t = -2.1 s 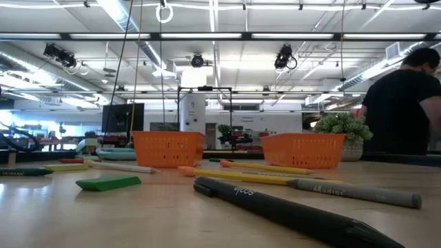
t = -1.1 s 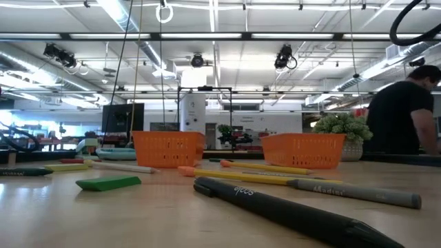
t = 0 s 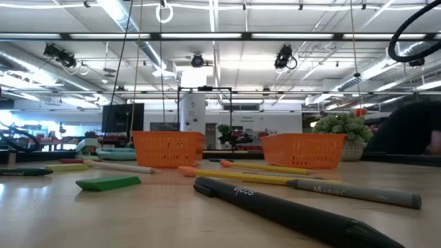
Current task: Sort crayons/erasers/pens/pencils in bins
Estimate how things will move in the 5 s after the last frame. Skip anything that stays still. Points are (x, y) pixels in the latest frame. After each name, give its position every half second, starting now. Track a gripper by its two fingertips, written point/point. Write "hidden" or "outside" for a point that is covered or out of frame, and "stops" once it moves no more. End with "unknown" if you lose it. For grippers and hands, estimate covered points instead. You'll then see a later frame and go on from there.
robot's right gripper: outside outside outside outside outside outside outside (365, 80)/(360, 85) outside outside outside

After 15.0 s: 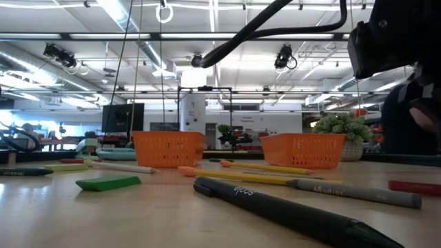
red pen: (427, 188) (430, 185) (368, 127) (296, 114) hidden hidden hidden hidden hidden hidden hidden
robot's left gripper: outside outside outside outside outside outside outside outside outside outside (148, 67)/(142, 67)
robot's right gripper: outside outside (369, 98)/(368, 99) (295, 114)/(296, 114) (293, 136)/(294, 136) (297, 148)/(299, 148) (267, 121)/(270, 122) (249, 101)/(253, 103) (236, 95)/(241, 99) (240, 93)/(242, 96) (268, 107)/(267, 108)

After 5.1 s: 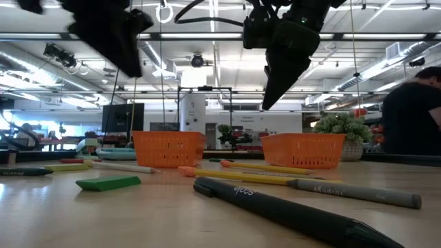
green eraser: (108, 183) (108, 183) (108, 183) (108, 183) (108, 183) (108, 183) (108, 183) (116, 183) (121, 183) (124, 184) (135, 168)
robot's left gripper: (124, 77)/(116, 76) (76, 94)/(73, 88) (130, 141)/(134, 142) (119, 164)/(122, 164) (107, 168)/(103, 172) (108, 168)/(106, 170) (112, 168)/(118, 167) (103, 190)/(106, 194) (109, 189)/(105, 197) (118, 186)/(107, 194) (125, 184)/(118, 189)
robot's right gripper: (267, 106)/(266, 108) (290, 93)/(283, 96) (349, 127)/(339, 124) (375, 141)/(365, 137) (377, 136)/(370, 133) (379, 131)/(374, 129) (370, 128)/(366, 126) (368, 127)/(364, 125) (368, 127)/(364, 125) (362, 125)/(359, 122) (364, 126)/(359, 123)

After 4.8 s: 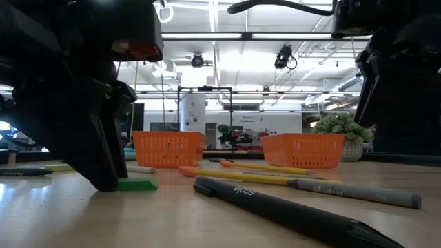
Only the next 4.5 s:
green eraser: (126, 184) (148, 145) (171, 106) (184, 83) hidden hidden hidden hidden hidden hidden
robot's left gripper: (123, 185)/(117, 190) (146, 143)/(142, 145) (170, 90)/(170, 91) (177, 86)/(178, 87) (174, 99)/(175, 99) (174, 121)/(175, 121) (172, 140)/(173, 141) (173, 147)/(174, 149) (174, 153)/(175, 155) (174, 160)/(176, 162)
robot's right gripper: (364, 126)/(359, 122) (364, 126)/(359, 123) (364, 126)/(359, 123) (364, 126)/(359, 123) (362, 125)/(357, 122) (351, 121)/(347, 118) (339, 114)/(337, 111) (335, 114)/(334, 111) stops

